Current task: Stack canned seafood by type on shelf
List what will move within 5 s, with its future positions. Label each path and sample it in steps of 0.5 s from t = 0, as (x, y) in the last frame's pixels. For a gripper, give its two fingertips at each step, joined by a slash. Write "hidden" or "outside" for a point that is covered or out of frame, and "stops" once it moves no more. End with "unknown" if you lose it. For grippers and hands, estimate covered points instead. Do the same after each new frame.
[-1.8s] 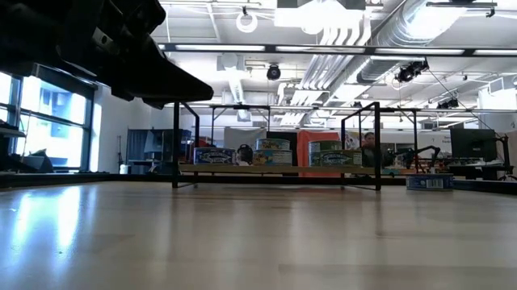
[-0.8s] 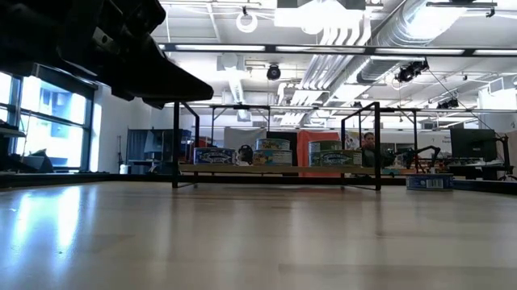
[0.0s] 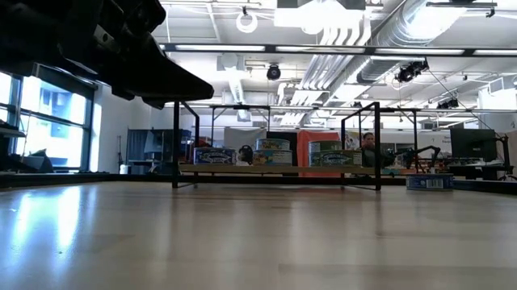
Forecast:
dark blue tuna can: hidden (449, 199) (230, 186) (227, 186) (228, 186) (227, 176) (222, 172) (219, 188) (220, 188) (233, 186) (222, 186)
robot's left gripper: (212, 95)/(211, 93) (205, 77)/(204, 76) (173, 13)/(171, 11) (209, 98)/(193, 98) (228, 176)/(219, 186) (212, 175)/(211, 175) (223, 118)/(223, 118) (218, 130)/(218, 131) (202, 166)/(180, 182) (205, 197)/(204, 198) (189, 173)/(189, 173)
robot's right gripper: outside (433, 188)/(433, 188) (236, 107)/(236, 107) (317, 142)/(317, 142) (324, 154)/(324, 154) (323, 153)/(323, 153) (323, 153)/(323, 153) (323, 157)/(323, 157) stops

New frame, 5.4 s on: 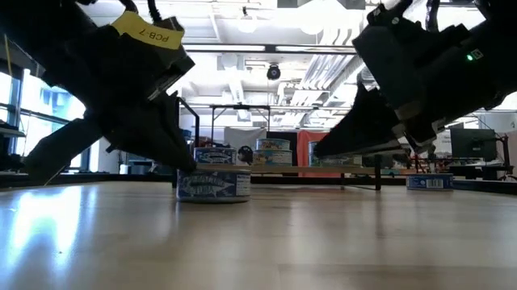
dark blue tuna can: (213, 186) (216, 186) (219, 187) (220, 187) (227, 167) (233, 151) (235, 152) (235, 157) (233, 154) (232, 152) (210, 125)
robot's left gripper: (193, 165)/(193, 165) (190, 165)/(183, 173) (204, 170)/(192, 182) (205, 186)/(204, 187) (216, 141)/(216, 141) (227, 121)/(227, 121) (232, 115)/(232, 115) (238, 109)/(238, 109) (241, 94)/(227, 100) (237, 135)/(226, 146) (210, 119)/(202, 131)
robot's right gripper: (316, 152)/(316, 153) (286, 146)/(302, 153) (264, 110)/(276, 122) (266, 121)/(264, 123) (248, 128)/(249, 113) (248, 147)/(247, 129) (250, 151)/(249, 132) (249, 147)/(250, 137) (246, 141)/(249, 135) (245, 138)/(248, 133) (267, 79)/(273, 84)

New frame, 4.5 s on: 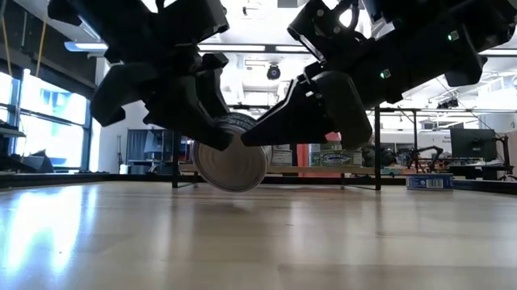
dark blue tuna can: (232, 152) (208, 124) (231, 106) (224, 128) (219, 138) (219, 141) stops
teal and yellow tuna can: hidden hidden hidden hidden hidden hidden hidden hidden hidden (443, 189) (390, 188)
robot's left gripper: (236, 136)/(226, 146) (210, 113)/(203, 125) (234, 92)/(232, 101) (224, 127)/(221, 134) (225, 129)/(218, 142) (231, 127)/(222, 142) (254, 79)/(258, 90) (270, 56)/(275, 41) (229, 96)/(231, 90) (229, 100)/(229, 96) (242, 107)/(241, 98)
robot's right gripper: (245, 139)/(247, 133) (271, 78)/(278, 83) (287, 115)/(296, 116) (286, 116)/(295, 117) (287, 116)/(296, 117) (287, 117)/(296, 118) (310, 139)/(317, 133) (382, 150)/(380, 148) outside (448, 174)/(447, 175) (359, 150)/(358, 150)

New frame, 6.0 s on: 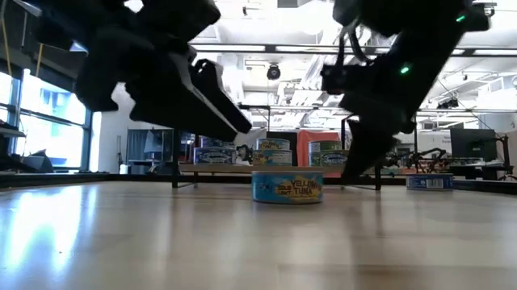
teal and yellow tuna can: (288, 187) (292, 187) (284, 184) (282, 170) (280, 155) (278, 140) (272, 113) (271, 135) (271, 139) (271, 143) (271, 143)
robot's left gripper: (249, 131)/(236, 141) (282, 178)/(275, 198) (285, 168)/(285, 169) (279, 115)/(279, 115) (280, 112)/(280, 112) (264, 103)/(263, 104) (180, 119)/(180, 123) (133, 108)/(133, 111) (124, 98)/(124, 100) (125, 98)/(125, 100) (131, 92)/(131, 94)
robot's right gripper: (348, 179)/(348, 179) (379, 152)/(379, 152) (352, 62)/(352, 62) (316, 95)/(312, 87) (302, 156)/(287, 128) (292, 135)/(288, 124) (273, 109)/(275, 101) (272, 140)/(271, 132) (273, 138)/(270, 121) (295, 111)/(293, 100) (446, 122)/(439, 125)

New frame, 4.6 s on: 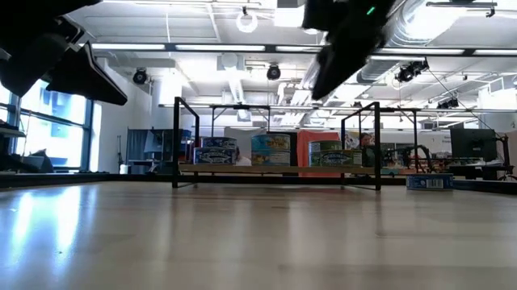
dark blue tuna can: (430, 182) (430, 182) (430, 182) (431, 174) (424, 169) (416, 168) stops
robot's left gripper: (126, 97)/(126, 99) (133, 90)/(133, 92) (139, 84)/(139, 85) (140, 83)/(140, 85) (141, 82)/(141, 84) (159, 75)/(159, 77) (169, 83)/(170, 85) (169, 84)/(170, 86) stops
robot's right gripper: (316, 99)/(310, 100) (451, 139)/(449, 138) (432, 165)/(432, 165) (431, 178)/(431, 178) (449, 189)/(449, 189) (419, 126)/(419, 126) (408, 128)/(413, 128) (408, 158)/(404, 151) (408, 160)/(405, 152) (415, 161)/(409, 153) (425, 132)/(424, 129)

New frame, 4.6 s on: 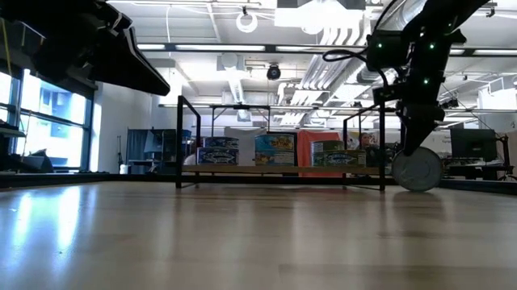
dark blue tuna can: (417, 168) (414, 168) (411, 168) (406, 168) (399, 168) (402, 168) (407, 168) (400, 165) (350, 150) (239, 122) (213, 122)
robot's left gripper: (169, 88)/(168, 90) (169, 88)/(169, 90) (169, 89)/(168, 90) (168, 89)/(168, 90) (168, 89)/(168, 90) (177, 87)/(177, 88) (196, 96)/(196, 97) (190, 99)/(189, 100) (153, 76)/(152, 78) (148, 93)/(148, 96) (187, 97)/(175, 94)
robot's right gripper: (413, 160)/(409, 152) (429, 136)/(429, 130) (420, 161)/(416, 154) (425, 161)/(420, 160) (416, 149)/(411, 155) (418, 132)/(397, 124) (405, 155)/(385, 145) (410, 173)/(396, 168) (334, 133)/(330, 131) (207, 79)/(215, 84) (199, 79)/(205, 85)

